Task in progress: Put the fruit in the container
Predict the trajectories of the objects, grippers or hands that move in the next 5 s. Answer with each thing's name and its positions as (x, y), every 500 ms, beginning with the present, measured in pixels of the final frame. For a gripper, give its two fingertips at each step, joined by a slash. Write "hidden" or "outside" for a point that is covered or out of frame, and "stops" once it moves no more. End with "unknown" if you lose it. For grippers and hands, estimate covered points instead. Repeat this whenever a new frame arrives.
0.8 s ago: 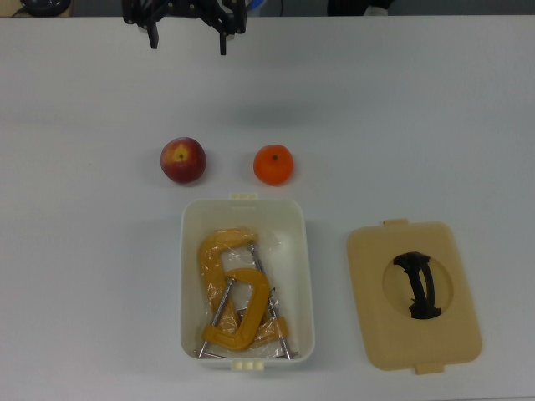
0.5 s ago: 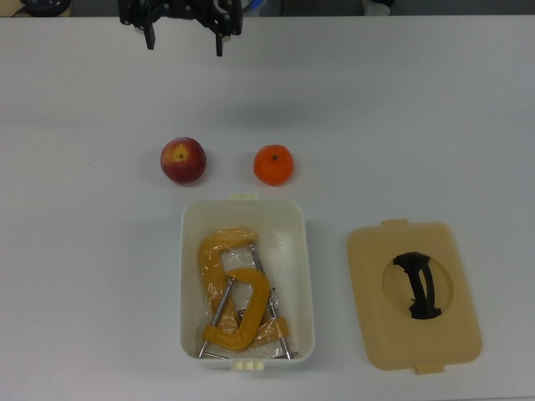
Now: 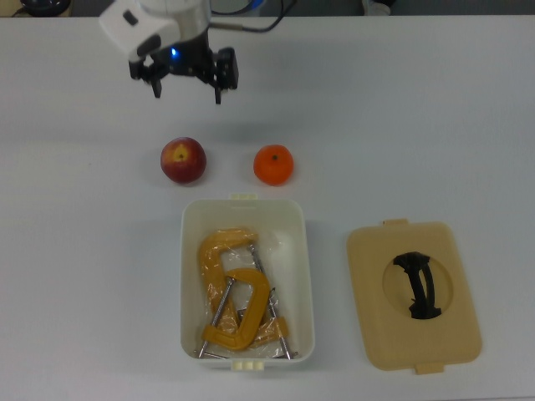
red apple: (183, 160) (183, 160) (175, 162) (162, 160) (187, 194) (214, 230) (226, 248) stops
orange fruit: (273, 165) (273, 165) (273, 165) (273, 165) (273, 165) (273, 165) (273, 165) (274, 165) (276, 165) (271, 158) (257, 187)
gripper: (161, 94)/(216, 100) (156, 134)/(206, 140) (155, 150)/(196, 156) (144, 148)/(187, 155) (135, 160)/(186, 167) (199, 216)/(249, 215) (215, 185)/(271, 183) (251, 153)/(298, 147) (257, 162)/(295, 155) (255, 160)/(293, 155) (231, 171)/(277, 169)

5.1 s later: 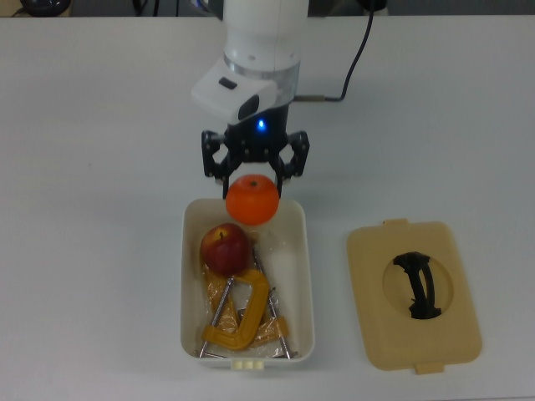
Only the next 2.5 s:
orange fruit: (252, 200) (278, 249) (279, 244) stops
gripper: (228, 192)/(274, 191) (220, 215)/(278, 216) (195, 124)/(253, 132) (166, 33)/(228, 42) stops

